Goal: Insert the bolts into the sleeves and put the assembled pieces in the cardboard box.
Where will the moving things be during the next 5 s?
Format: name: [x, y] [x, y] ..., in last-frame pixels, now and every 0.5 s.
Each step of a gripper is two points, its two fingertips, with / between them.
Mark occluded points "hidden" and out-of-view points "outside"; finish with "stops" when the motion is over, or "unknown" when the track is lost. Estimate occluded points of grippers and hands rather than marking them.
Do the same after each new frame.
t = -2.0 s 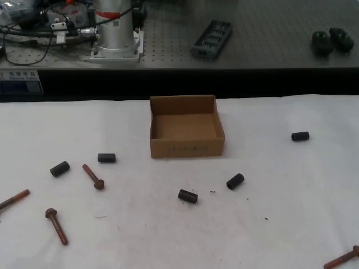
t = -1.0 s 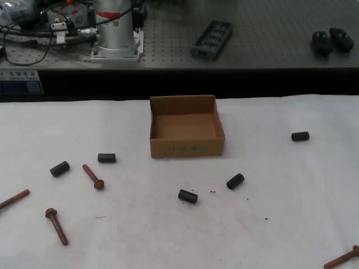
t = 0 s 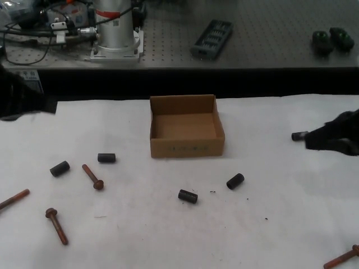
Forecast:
black cylindrical sleeve: [235, 181] [235, 181] [235, 181] [237, 181] [232, 184] [262, 157] [305, 137] hidden hidden hidden hidden
rusty flange bolt: [57, 226] [57, 226] [57, 226] [57, 226] [57, 226] [57, 226] [57, 226] [57, 226] [58, 225] [60, 224] [66, 222]
left gripper: [16, 117]/[7, 118] [27, 138]/[20, 138] [34, 144]/[26, 145] [42, 141]/[35, 141] [44, 140]/[37, 140] [53, 151]/[33, 152] [62, 188]/[22, 190] [79, 233]/[19, 247] [76, 218]/[25, 239] [73, 215]/[35, 231] [70, 217]/[61, 221]
right gripper: [306, 137]/[307, 146] [251, 162]/[264, 169] [227, 180]/[245, 188] [226, 173]/[241, 181] [225, 178]/[231, 184] [252, 145]/[257, 152] [293, 117]/[296, 128] outside outside outside outside

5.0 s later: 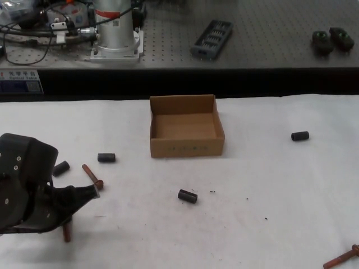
black cylindrical sleeve: hidden hidden [337, 216] [267, 214] [207, 212] [186, 214] [176, 216] [181, 197] [186, 179] [188, 174] [189, 177]
rusty flange bolt: [66, 222] [77, 208] [87, 169] [102, 162] [121, 161] [153, 177] [167, 186] [172, 168] [178, 150] [183, 144] [188, 146]
left gripper: [70, 217]/[61, 221] [80, 206]/[72, 210] [90, 152]/[94, 160] [102, 146]/[109, 156] [119, 145]/[128, 157] [151, 162]/[160, 174] [166, 172]/[174, 184] [171, 153]/[179, 164] [176, 134]/[185, 144] [181, 128]/[190, 137] [186, 129]/[194, 139]
right gripper: outside outside [340, 198]/[330, 217] [270, 197]/[262, 215] [208, 196]/[204, 213] [185, 200]/[183, 217] [176, 203]/[173, 220] [181, 184]/[177, 201] [186, 165]/[182, 182] [189, 158]/[185, 176] [191, 161]/[187, 178]

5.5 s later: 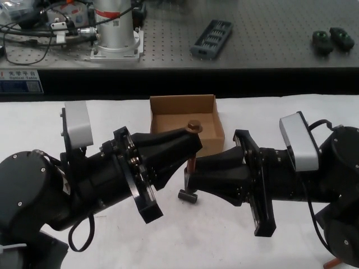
black cylindrical sleeve: [191, 180] [191, 180] [199, 177] [200, 180] [201, 181] [202, 180] [202, 178] [203, 174] [203, 172] [199, 140] [210, 106]
rusty flange bolt: [192, 148] [192, 150] [195, 151] [196, 155] [199, 160] [201, 165] [201, 168] [203, 175] [204, 174] [200, 141] [211, 108]
left gripper: [191, 131]/[199, 141] [191, 133]/[199, 143] [188, 134]/[198, 143] [190, 138]/[199, 148] [193, 143]/[202, 152] [196, 149]/[204, 157] [195, 146]/[205, 159] [191, 141]/[208, 161] [166, 131]/[171, 140] [123, 144]/[130, 153] [102, 173]/[100, 180]
right gripper: [194, 163]/[190, 181] [194, 163]/[190, 181] [201, 159]/[198, 175] [202, 162]/[199, 179] [204, 163]/[200, 179] [205, 162]/[201, 178] [206, 160]/[201, 176] [206, 156]/[201, 171] [207, 155]/[201, 170] [203, 122]/[196, 136] [208, 92]/[204, 102]

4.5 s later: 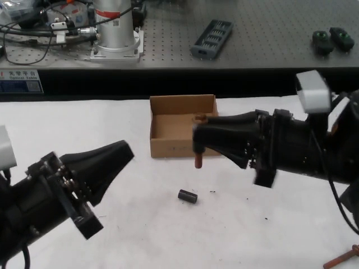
black cylindrical sleeve: [199, 140] [210, 106] [193, 88] [199, 98] [198, 109] [194, 119] [190, 127] [190, 127] [191, 127] hidden hidden
rusty flange bolt: [200, 141] [211, 108] [193, 88] [199, 98] [198, 109] [194, 118] [190, 126] [190, 127] [190, 127] hidden hidden
left gripper: [123, 144]/[130, 153] [102, 173]/[100, 180] [97, 180]/[94, 187] [91, 180]/[89, 188] [90, 181]/[88, 188] [90, 181]/[88, 188] [90, 181]/[88, 188] [90, 180]/[88, 188] [89, 180]/[87, 187] [88, 181]/[85, 188] [82, 184]/[80, 192]
right gripper: [203, 122]/[196, 136] [208, 92]/[204, 102] [193, 78]/[187, 85] [201, 91]/[194, 95] [202, 93]/[190, 97] [199, 92]/[182, 95] [190, 85]/[172, 90] [189, 113]/[179, 123] [193, 150]/[190, 164] [188, 166]/[192, 185] [187, 173]/[190, 194]

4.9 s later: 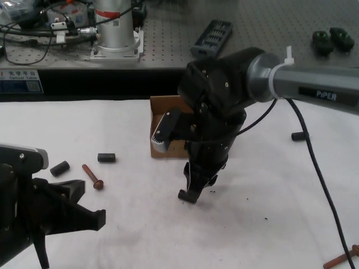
black cylindrical sleeve: [188, 196] [185, 195] [181, 193] hidden hidden hidden hidden hidden hidden hidden hidden
left gripper: [83, 184]/[81, 192] [80, 185]/[77, 193] [76, 187]/[74, 195] [88, 190]/[86, 198] [120, 198]/[119, 207] [162, 201]/[165, 211] [206, 199]/[212, 212] [250, 197]/[259, 212] [288, 217]/[302, 235] [314, 233]/[329, 253] [325, 240]/[339, 259]
right gripper: [188, 171]/[191, 193] [184, 177]/[187, 196] [181, 183]/[183, 199] [186, 175]/[186, 189] [221, 118]/[220, 129] outside outside outside outside outside outside

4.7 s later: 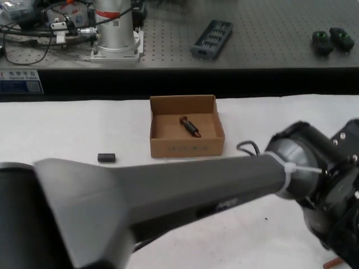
rusty flange bolt: [343, 258] [343, 258] [343, 258] [343, 257] [336, 249] [318, 223] [268, 206] [163, 221] [121, 251] [117, 264] [119, 268]
left gripper: [322, 237]/[337, 257] [328, 242]/[340, 261] [333, 248]/[344, 265] [337, 251]/[345, 266] [336, 245]/[340, 254] [319, 218]/[323, 227] [270, 200]/[274, 209] [165, 214]/[170, 224] [125, 244]/[128, 253] [120, 258]/[124, 267] [119, 262]/[125, 268]

